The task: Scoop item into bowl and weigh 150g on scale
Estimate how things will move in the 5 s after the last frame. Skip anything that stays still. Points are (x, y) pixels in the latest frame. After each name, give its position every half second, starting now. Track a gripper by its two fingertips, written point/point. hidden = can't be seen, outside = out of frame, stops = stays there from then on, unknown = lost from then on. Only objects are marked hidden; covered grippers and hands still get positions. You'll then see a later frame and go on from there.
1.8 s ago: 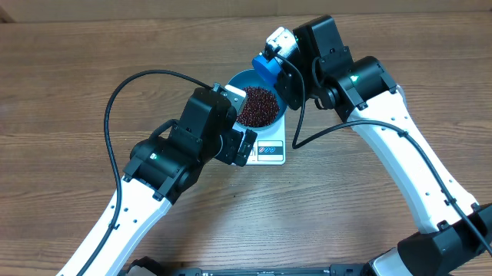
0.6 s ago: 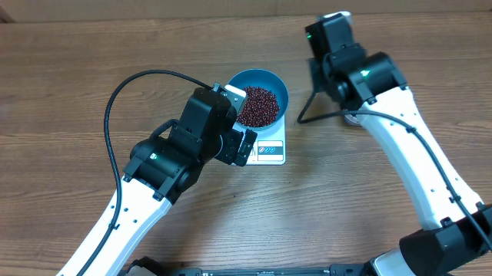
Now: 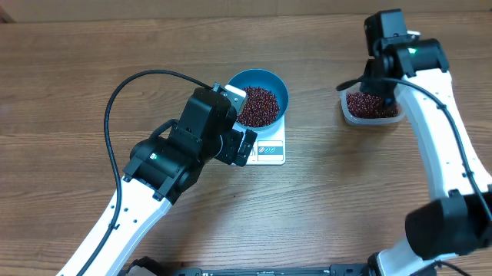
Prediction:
blue plastic scoop: (384, 95) (378, 103) (369, 110) (364, 109) (369, 102) (383, 87) (373, 83) (339, 77) (302, 75) (282, 78) (280, 77)
robot's right gripper: (390, 87)/(390, 87) (379, 94)/(379, 94) (369, 106)/(369, 106) (352, 103)/(352, 103) (364, 102)/(364, 102) (388, 88)/(388, 88) (381, 87)/(381, 87) (357, 79)/(357, 79) (304, 80)/(304, 80) (282, 87)/(282, 87) (284, 87)/(284, 87)

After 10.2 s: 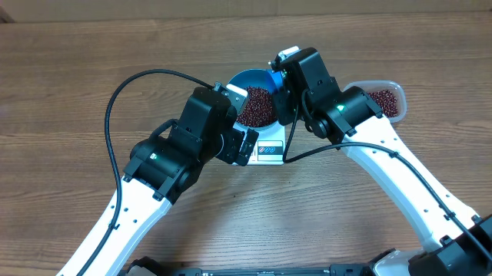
blue plastic scoop: (280, 83) (278, 80) (277, 78) (277, 78) (277, 78) (277, 78) (278, 79) (276, 76) (275, 78) (272, 81) (269, 85)
robot's right gripper: (285, 96)/(285, 96) (282, 90)/(282, 90) (282, 91)/(282, 91) (282, 91)/(282, 91) (282, 91)/(282, 91) (282, 91)/(282, 91) (283, 92)/(283, 92) (281, 87)/(281, 87) (281, 89)/(281, 89) (279, 90)/(279, 90) (273, 91)/(273, 91)

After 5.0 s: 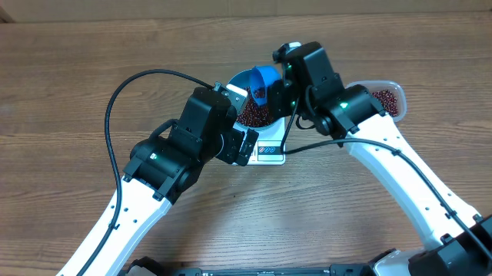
blue plastic scoop: (269, 85) (277, 66) (339, 69) (364, 78) (375, 80) (386, 82) (387, 86) (377, 97) (367, 108) stops
robot's right gripper: (273, 91)/(273, 91) (288, 70)/(288, 70) (350, 74)/(350, 74) (372, 83)/(372, 83) (401, 96)/(401, 96) (407, 94)/(407, 94) (391, 91)/(391, 91) (388, 87)/(388, 87) (372, 101)/(372, 101) (359, 89)/(378, 121) (360, 98)/(386, 127)

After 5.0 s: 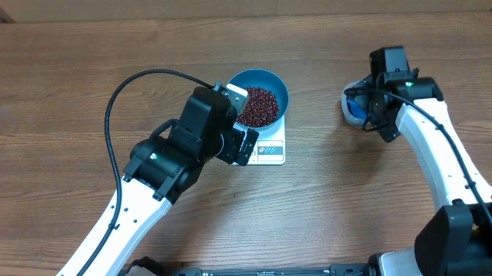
robot's left gripper: (213, 116)/(253, 134) (213, 116)/(253, 134) (213, 116)/(253, 134) (213, 116)/(253, 134) (213, 116)/(253, 134) (213, 116)/(253, 134) (213, 116)/(253, 134) (213, 116)/(252, 134) (211, 121)/(250, 139) (219, 128)/(254, 144) (221, 132)/(255, 148)
robot's right gripper: (360, 98)/(386, 127) (370, 95)/(398, 124) (372, 135)/(404, 160) (369, 129)/(405, 145) (374, 133)/(421, 141) (387, 132)/(437, 142) stops

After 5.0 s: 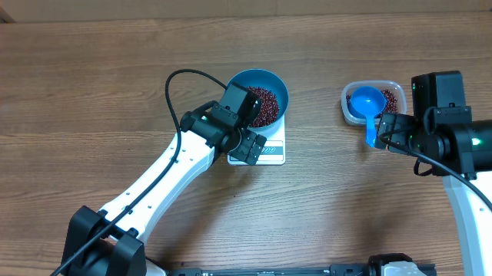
robot's left gripper: (221, 132)/(255, 148) (222, 132)/(256, 148) (222, 130)/(256, 146) (232, 110)/(266, 127) (224, 111)/(260, 123) (222, 112)/(259, 121) (218, 120)/(255, 129) (214, 139)/(252, 140) (218, 144)/(256, 144) (218, 144)/(256, 144) (222, 118)/(260, 119)

